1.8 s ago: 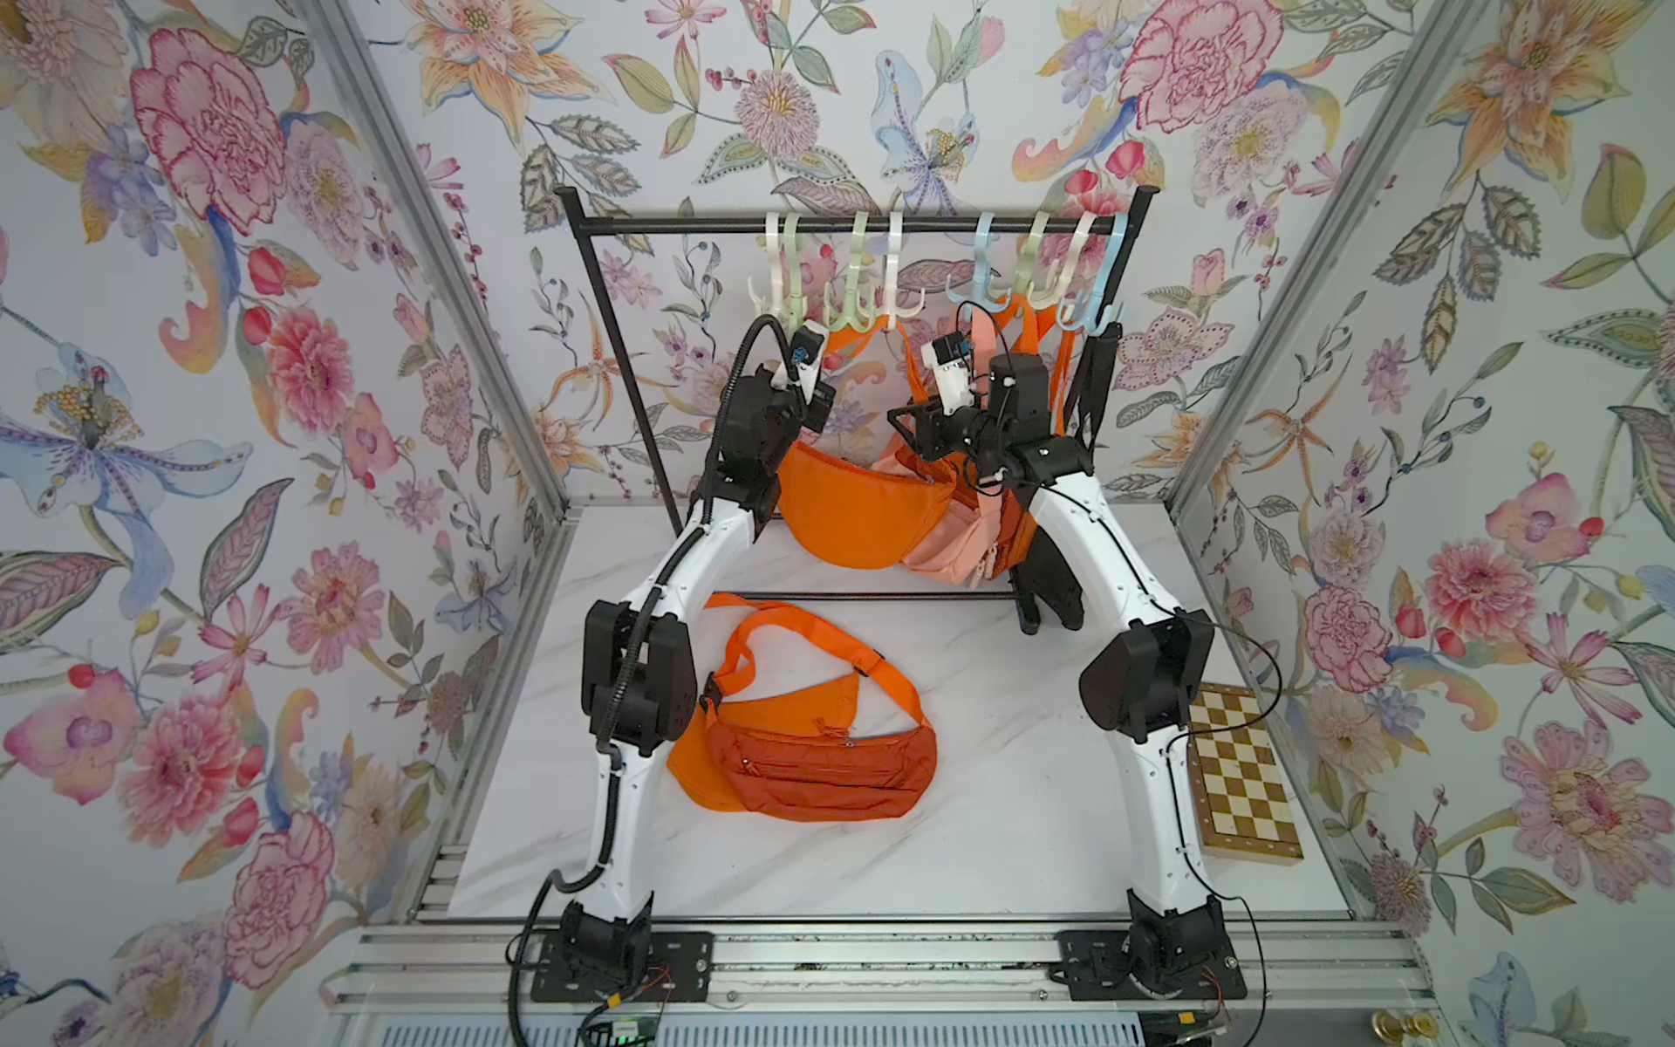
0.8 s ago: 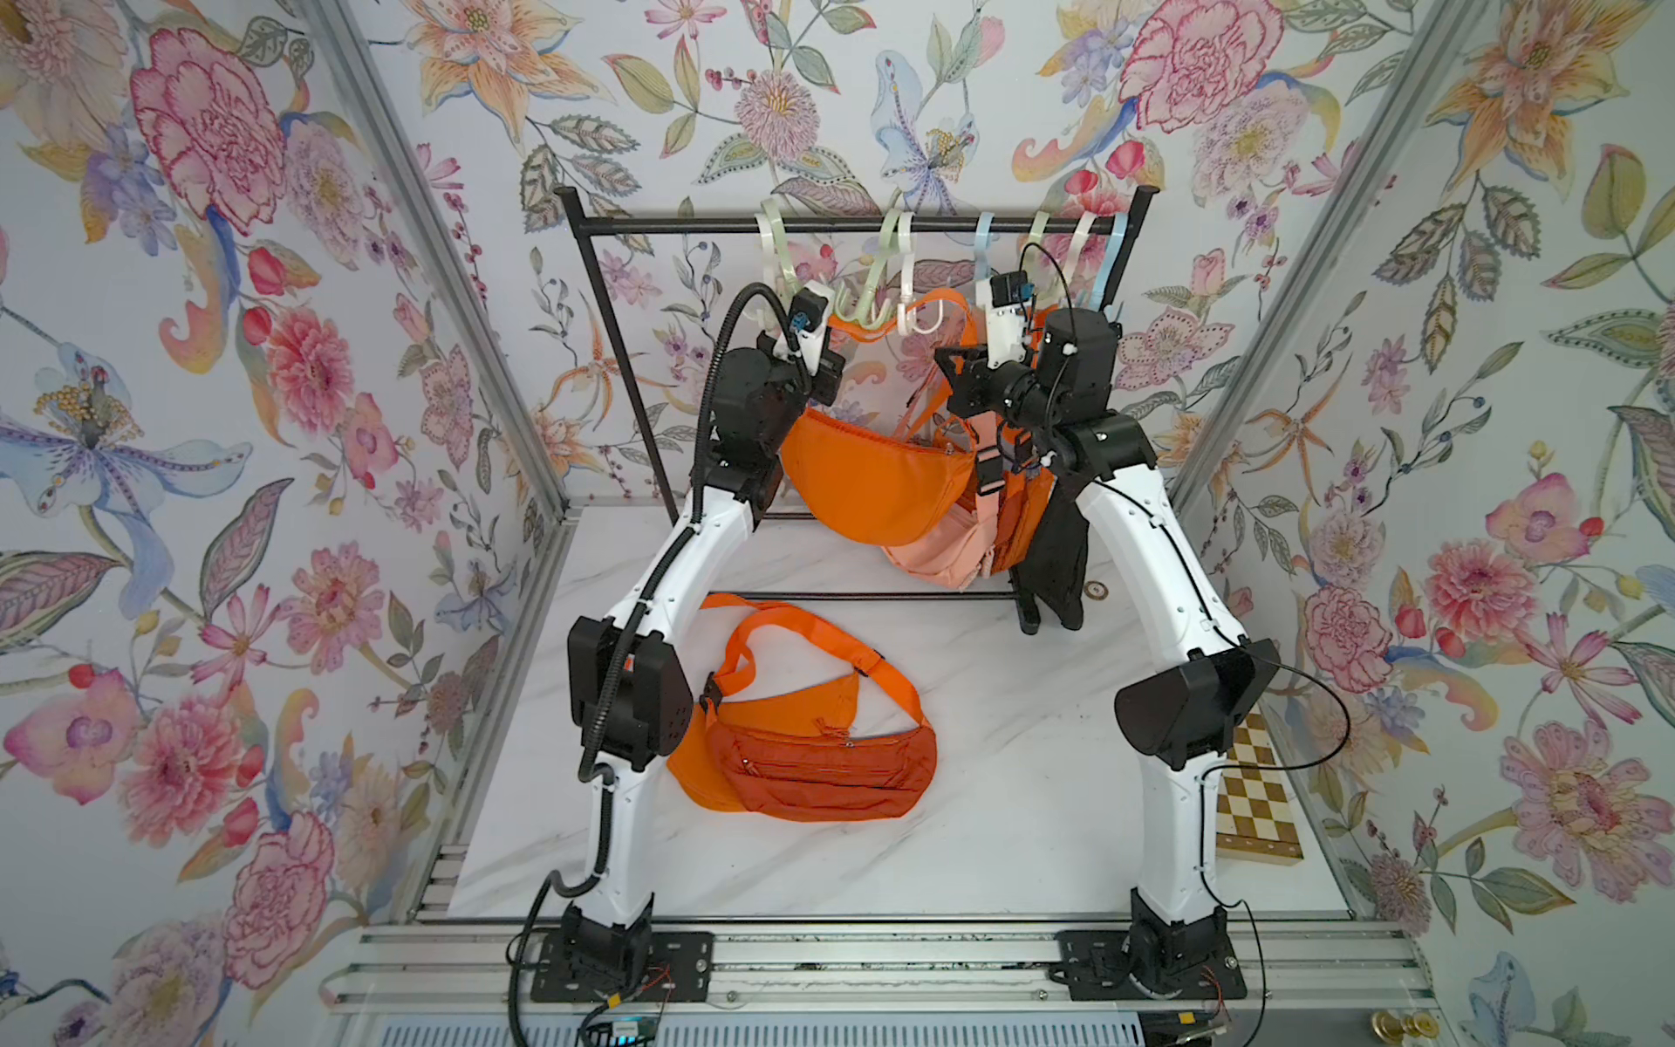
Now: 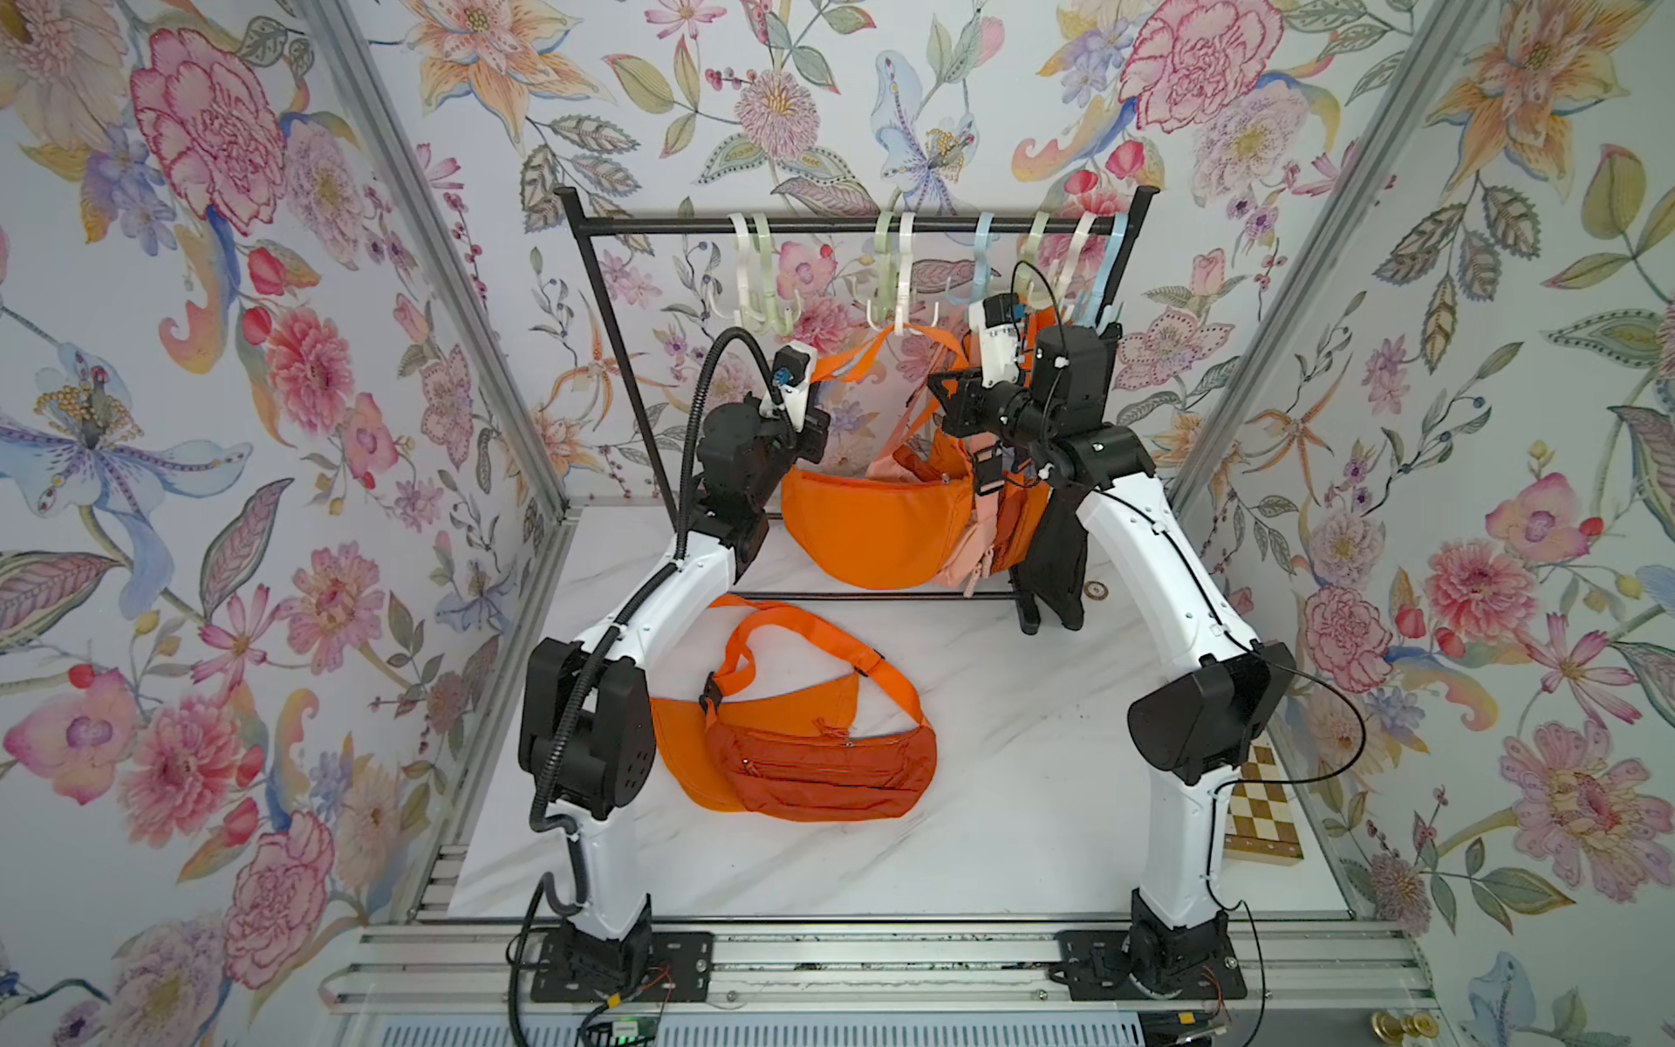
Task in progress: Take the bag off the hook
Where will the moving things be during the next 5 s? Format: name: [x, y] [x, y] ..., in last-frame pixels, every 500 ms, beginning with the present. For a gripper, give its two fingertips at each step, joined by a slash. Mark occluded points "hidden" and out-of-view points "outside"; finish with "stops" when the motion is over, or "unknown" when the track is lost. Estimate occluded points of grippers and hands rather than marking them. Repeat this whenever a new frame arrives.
orange crescent bag: [877, 508] [858, 445] [868, 442] [865, 432] [863, 428] [866, 434] [836, 536] [851, 673] [866, 749] [877, 795] [876, 793]
robot's left gripper: [819, 373]/[821, 374] [805, 255]/[808, 256] [818, 266]/[821, 267] [812, 250]/[815, 251] [807, 246]/[810, 247] [812, 239]/[815, 240] [758, 345]/[761, 347] [760, 521]/[763, 522] [769, 641]/[771, 643] [787, 634]/[789, 635] [757, 621]/[799, 631]
robot's right gripper: [930, 379]/[931, 379] [939, 342]/[940, 342] [950, 323]/[951, 323] [951, 313]/[951, 313] [946, 308]/[947, 309] [959, 290]/[960, 290] [931, 394]/[932, 393] [947, 553]/[947, 553] [958, 667]/[959, 667] [949, 639]/[949, 639] [937, 636]/[968, 639]

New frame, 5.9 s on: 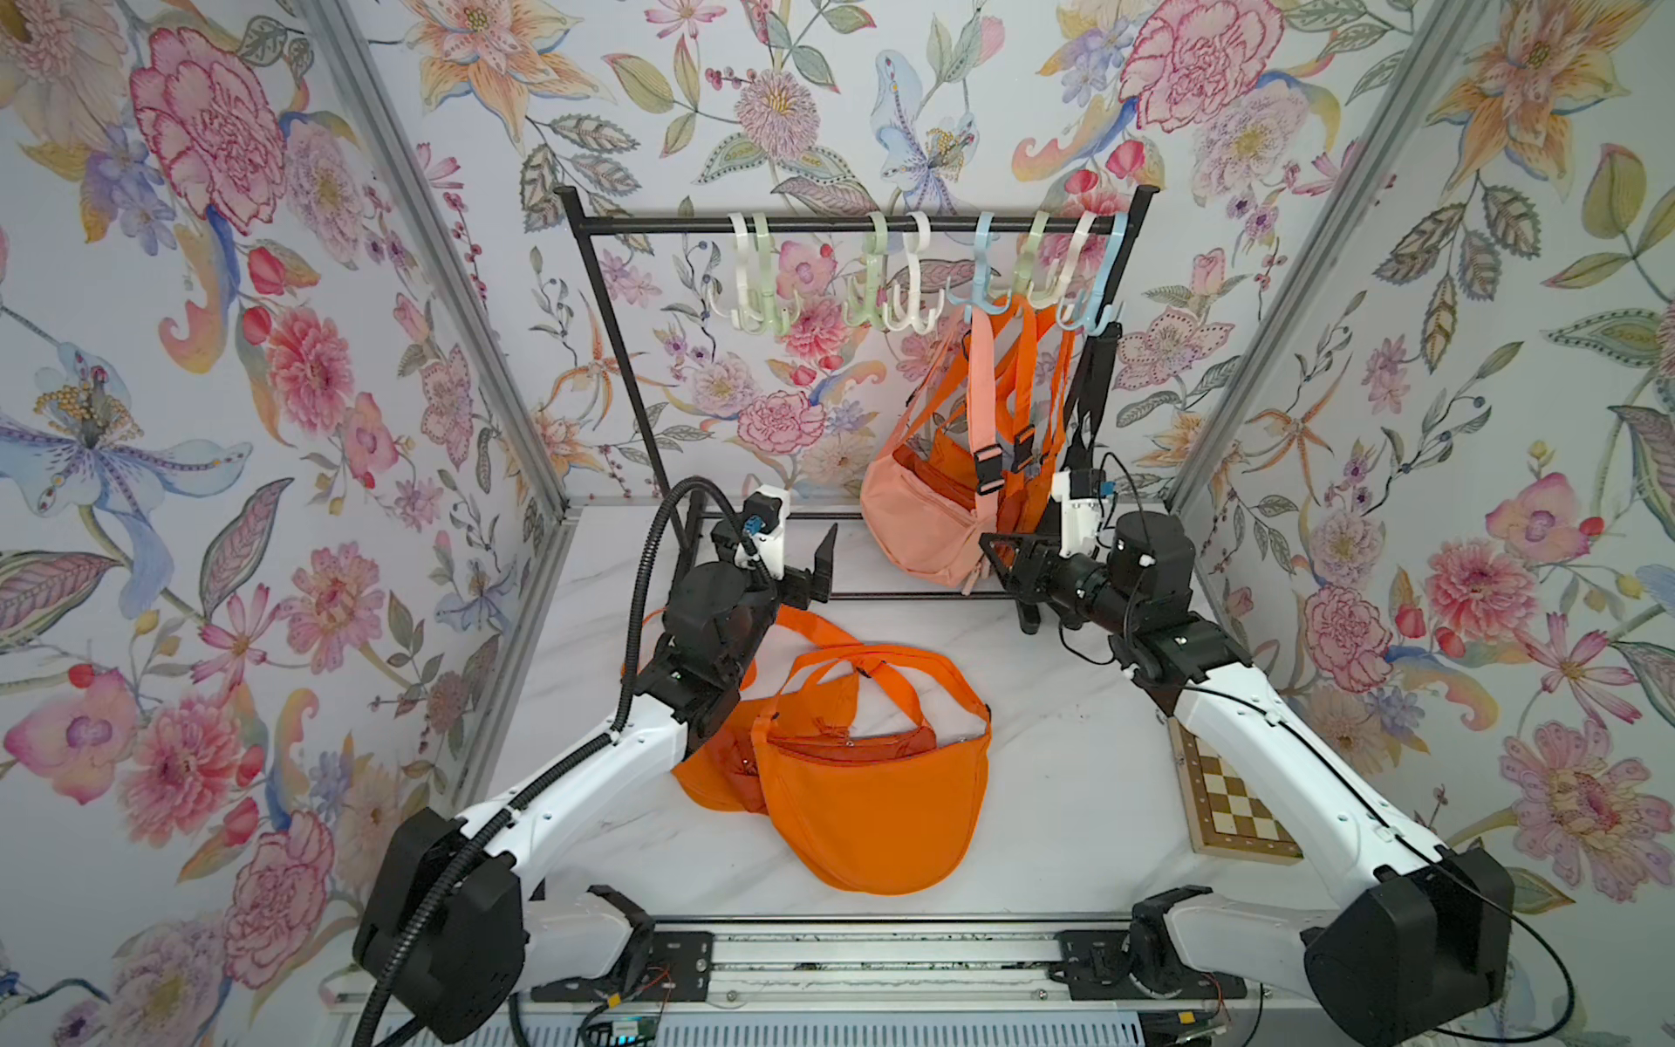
pink waist bag: [937, 503] [934, 503] [928, 503] [920, 503] [929, 510] [924, 513] [916, 518] [928, 499] [926, 487] [926, 528] [914, 602]
robot's left gripper: [764, 506]/[835, 528] [769, 538]/[839, 557] [765, 549]/[835, 569] [788, 518]/[856, 542] [847, 384]/[909, 415] [901, 383]/[934, 406] [904, 373]/[908, 375] [897, 332]/[901, 334] [892, 327]/[896, 329] [895, 371]/[899, 373] [848, 441]/[853, 444]
robot's right gripper: [982, 539]/[1010, 538] [948, 431]/[996, 430] [953, 419]/[987, 417] [970, 419]/[971, 419] [981, 414]/[982, 414] [970, 425]/[971, 424] [967, 421]/[969, 420] [1003, 388]/[1004, 388] [1013, 371]/[1014, 371] [1019, 419]/[1020, 419] [1038, 474]/[1039, 474]

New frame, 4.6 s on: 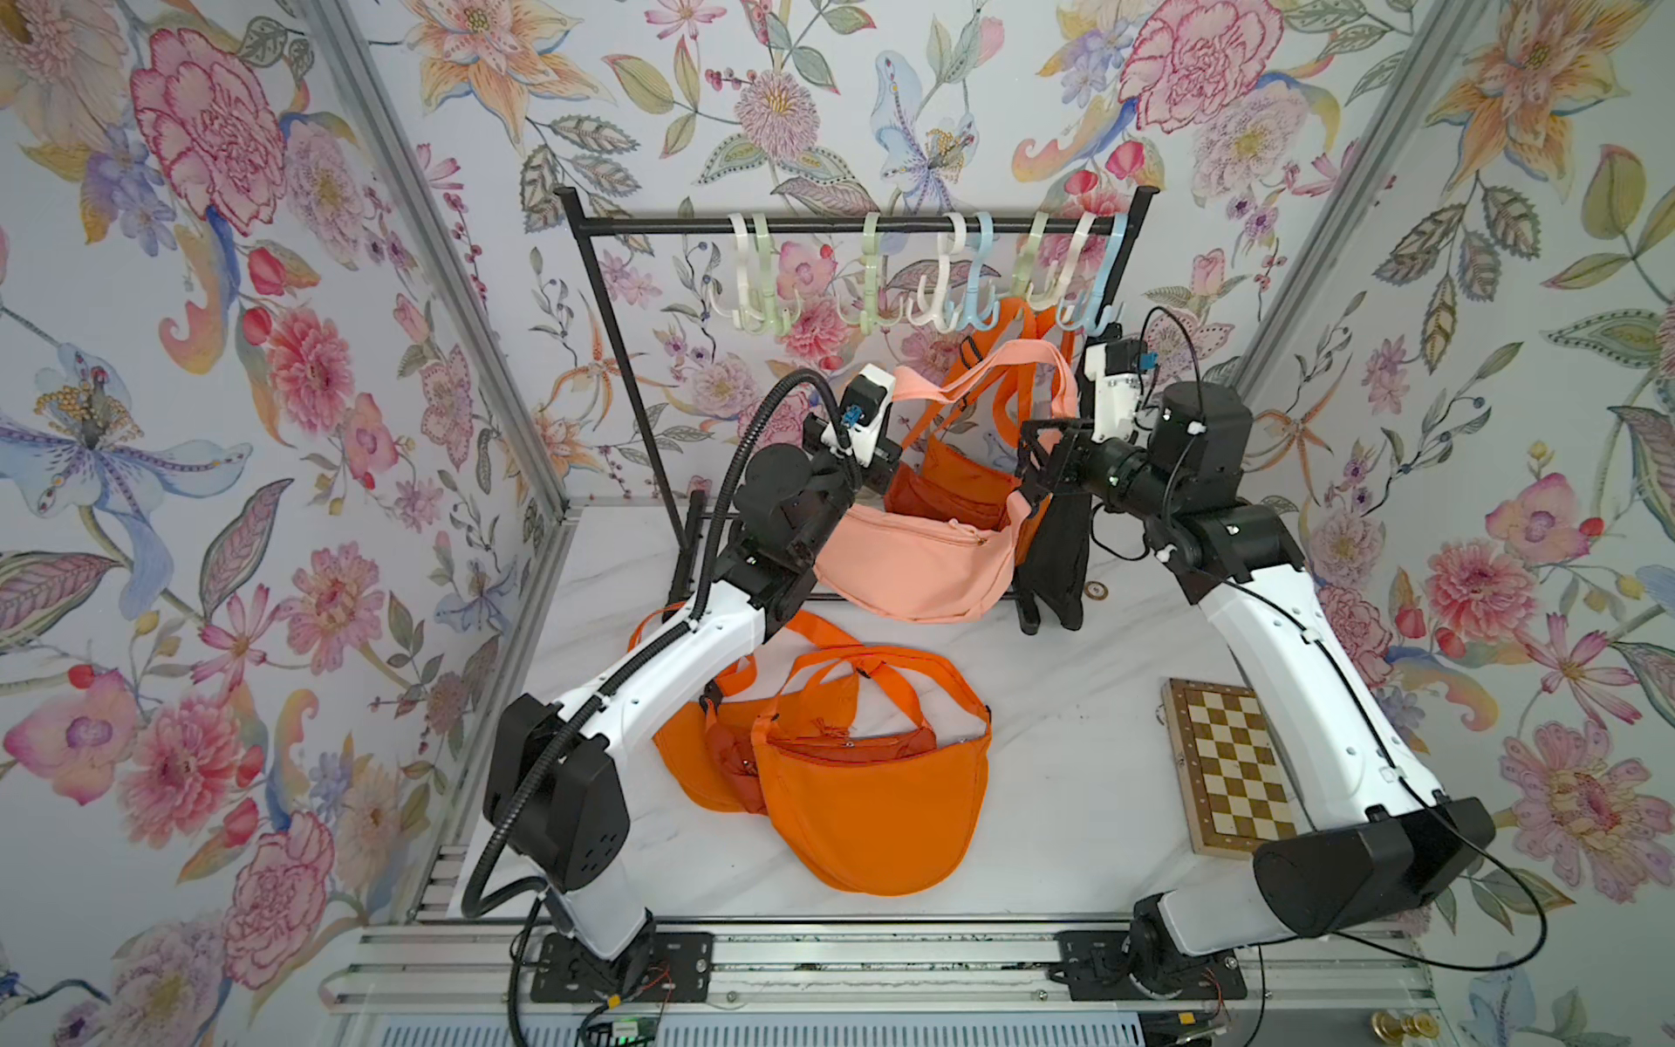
pink waist bag: [926, 537] [911, 618] [932, 730] [937, 780] [932, 764] [933, 755] stops
robot's left gripper: [892, 385]/[897, 388] [843, 458]/[848, 461] [857, 584]/[862, 587] [861, 642]/[865, 645] [850, 637]/[860, 642] [812, 606]/[877, 634] [767, 574]/[845, 602] [768, 582]/[844, 610] [786, 583]/[860, 611] [799, 586]/[870, 616] [811, 544]/[883, 574]
robot's right gripper: [1023, 427]/[1024, 427] [1041, 492]/[1042, 492] [1060, 603]/[1061, 603] [1018, 655]/[1019, 655] [979, 649]/[996, 651] [972, 638]/[1006, 640] [1009, 609]/[1035, 607] [1039, 496]/[1047, 497] [989, 443]/[1023, 442] [984, 438]/[1019, 433] [1008, 428]/[1010, 427]

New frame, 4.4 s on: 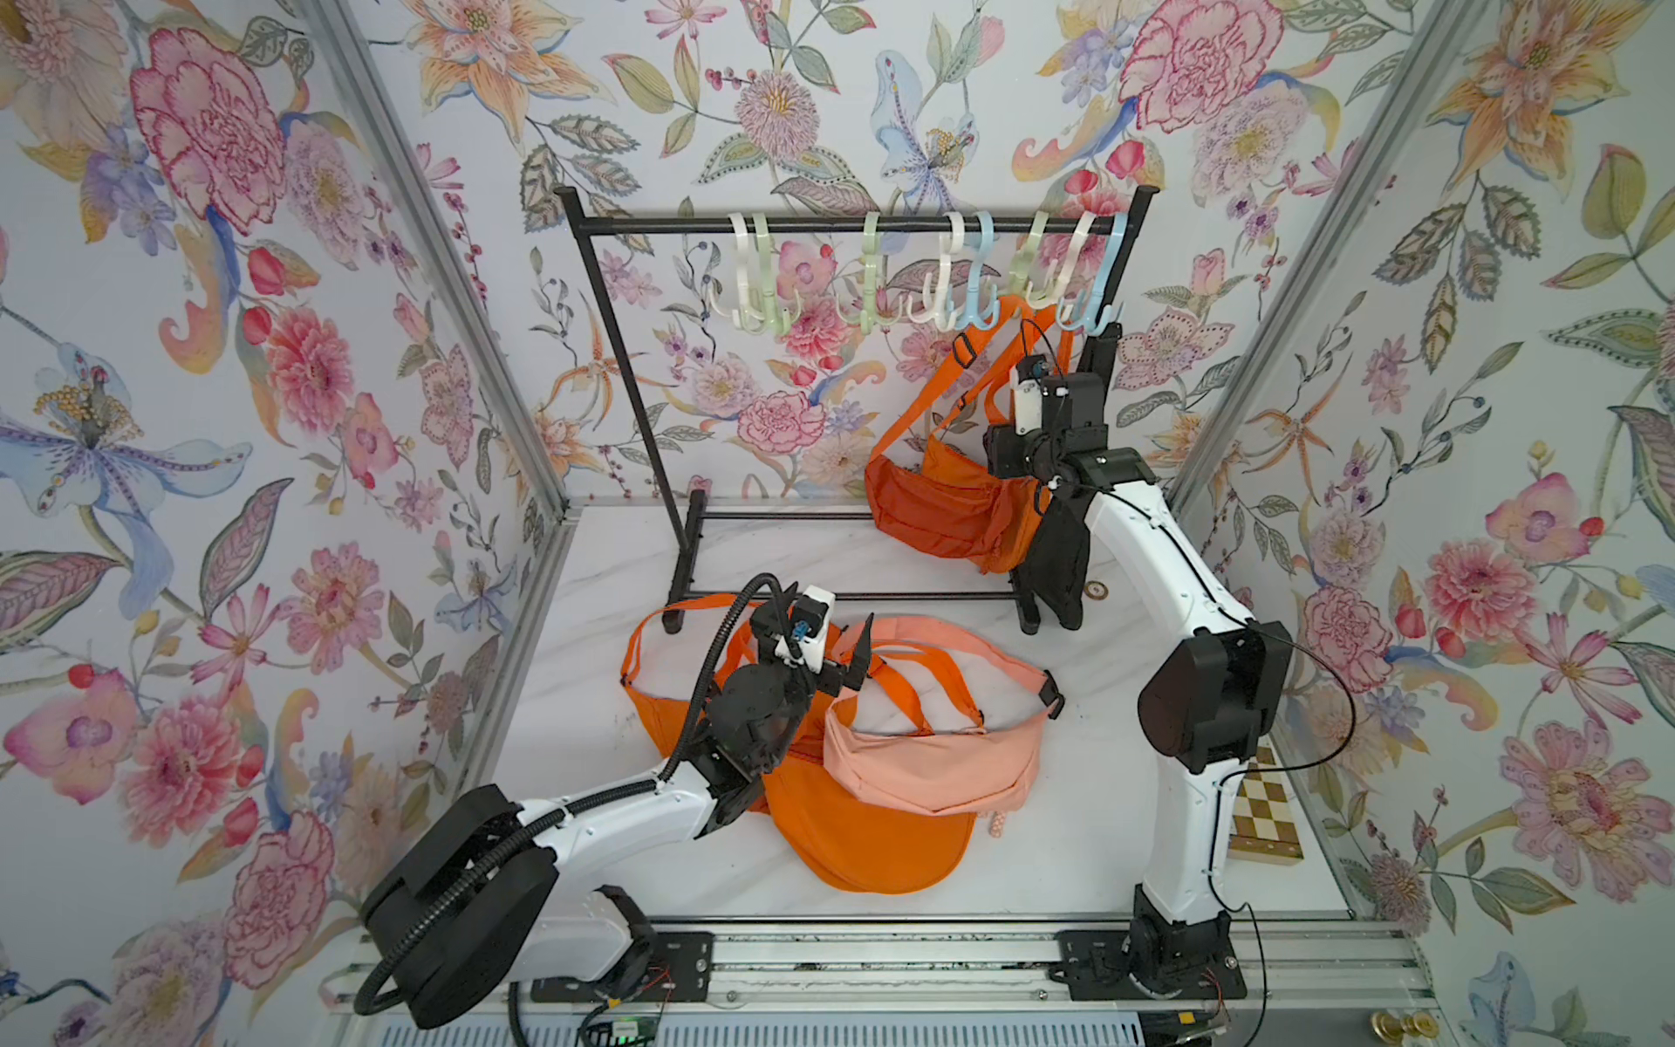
dark orange waist bag: [947, 476] [936, 485] [950, 485] [960, 485] [953, 489] [955, 488] [961, 468] [955, 468] [955, 501] [950, 565] [942, 660]
robot's left gripper: [798, 586]/[870, 616] [805, 559]/[877, 588] [858, 433]/[922, 463] [901, 399]/[947, 430] [922, 392]/[948, 408] [930, 394]/[933, 395] [924, 331]/[927, 332] [926, 324]/[929, 326] [903, 383]/[906, 384] [876, 442]/[880, 443] [888, 542]/[891, 544]
robot's right gripper: [985, 439]/[1021, 434] [1006, 427]/[1010, 426] [1014, 419]/[1016, 418] [1010, 419]/[1013, 419] [1006, 434]/[1008, 434] [1016, 435]/[1019, 435] [1048, 422]/[1050, 422] [1058, 410]/[1060, 411] [1065, 425]/[1067, 425] [1085, 481]/[1087, 481] [1055, 582]/[1057, 582]

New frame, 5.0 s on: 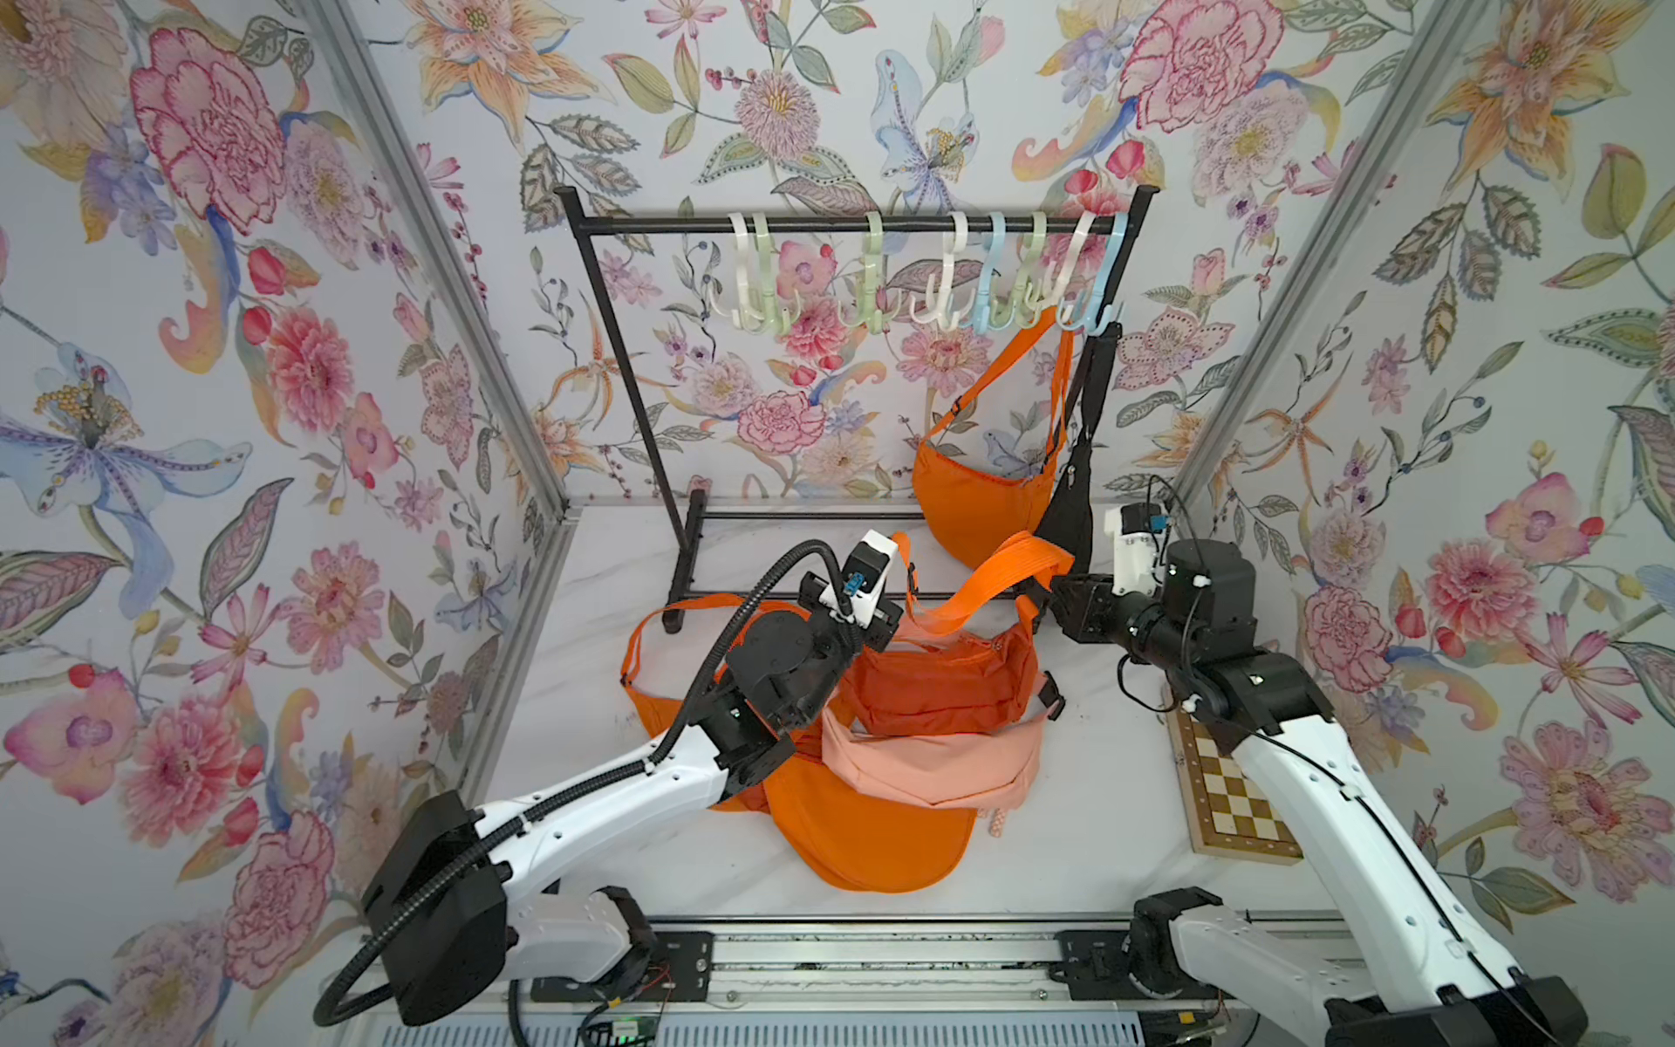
dark orange waist bag: [942, 660] [936, 673] [930, 667] [921, 639] [957, 680] [976, 713] [947, 730] [932, 725] stops
robot's left gripper: [888, 542]/[891, 544] [864, 582]/[866, 583] [852, 579]/[854, 580] [823, 524]/[826, 526] [862, 576]/[865, 578] [884, 624]/[887, 626] [860, 624]/[863, 625] [838, 602]/[840, 603] [813, 594]/[855, 609] [770, 569]/[832, 585] [751, 610]/[820, 629]
robot's right gripper: [1055, 582]/[1057, 582] [1017, 612]/[1019, 613] [1007, 614]/[1009, 615] [1054, 570]/[1056, 570] [1103, 602]/[1105, 602] [1140, 633]/[1143, 633] [1053, 678]/[1055, 678] [1014, 652]/[1016, 653] [999, 619]/[1037, 626] [1007, 471]/[1050, 469] [1036, 377]/[1053, 378]

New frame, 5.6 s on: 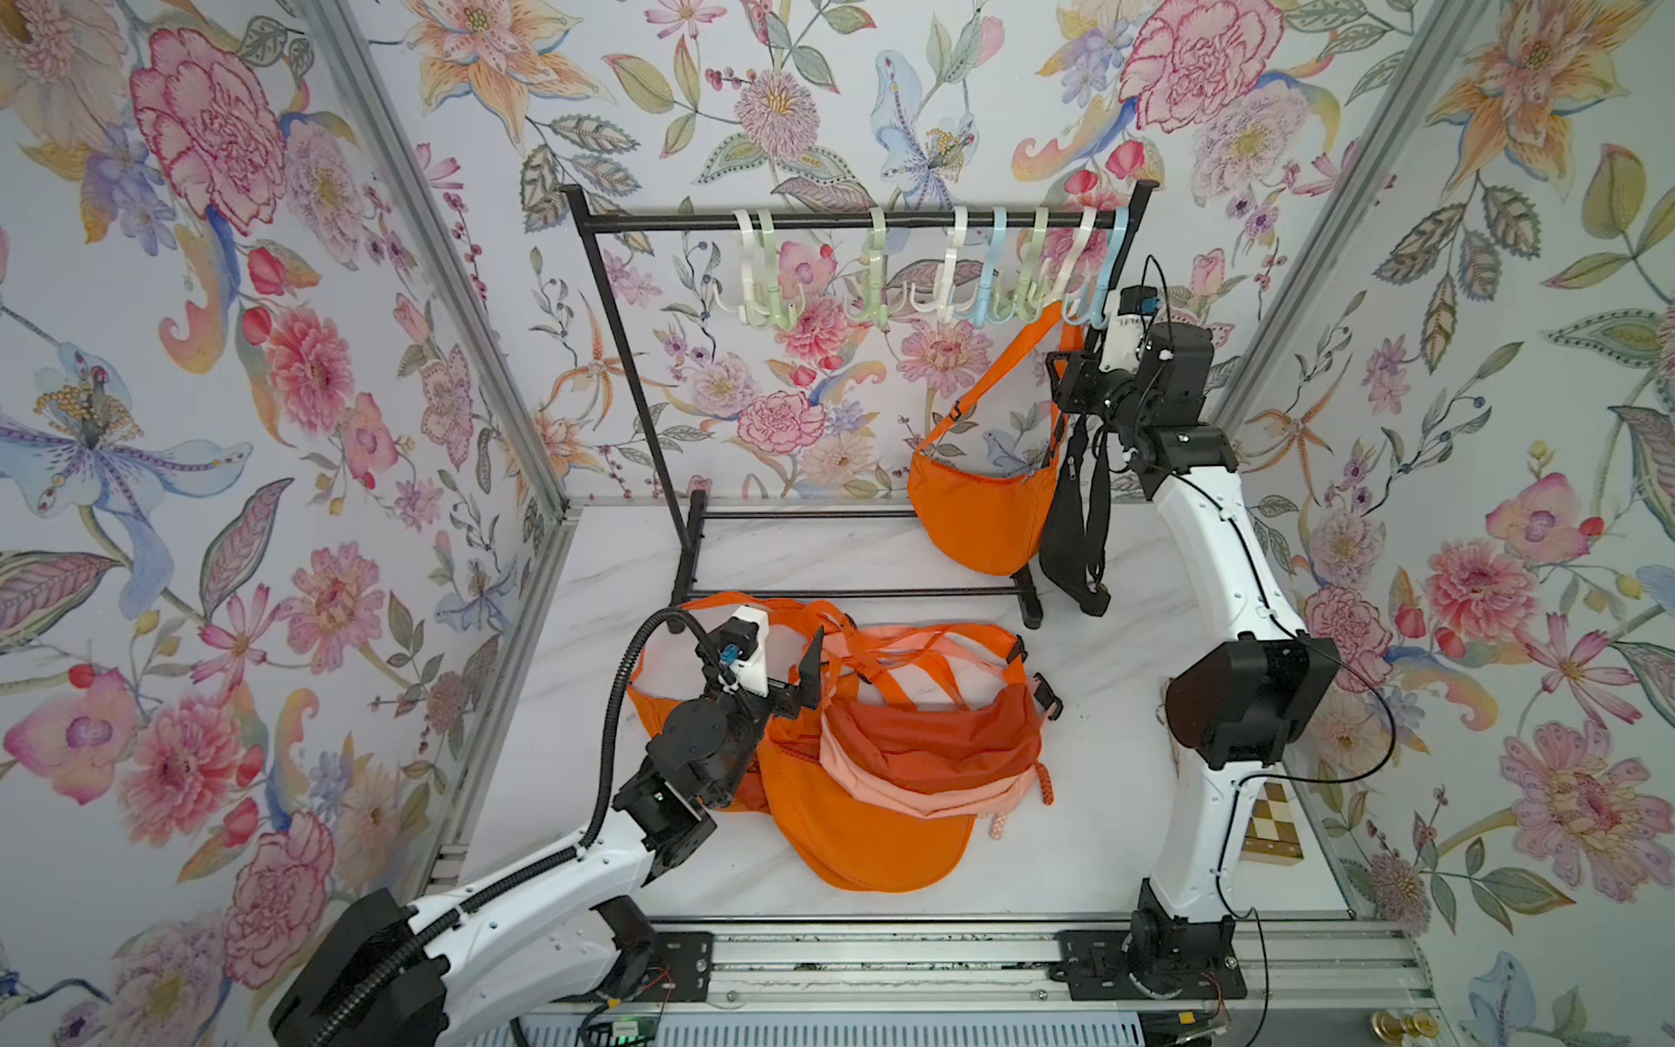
orange crescent bag: [987, 492] [984, 487] [968, 475] [929, 486] [914, 487] [924, 500] [929, 496] [929, 500] [914, 485] stops
robot's left gripper: [752, 610]/[823, 631] [754, 610]/[825, 631] [749, 607]/[821, 628] [741, 602]/[815, 623] [768, 546]/[845, 565] [835, 435]/[902, 462] [865, 383]/[920, 403] [873, 394]/[876, 395] [878, 379]/[881, 381] [877, 376]/[880, 378] [866, 367]/[869, 368]
robot's right gripper: [1049, 357]/[1076, 360] [1048, 361]/[1050, 361] [1000, 363]/[1001, 363] [939, 371]/[939, 371] [933, 385]/[934, 384] [965, 403]/[971, 403] [975, 422]/[983, 421] [959, 419]/[995, 409] [947, 377]/[984, 366] [965, 372]/[968, 372] [964, 393]/[1016, 375]

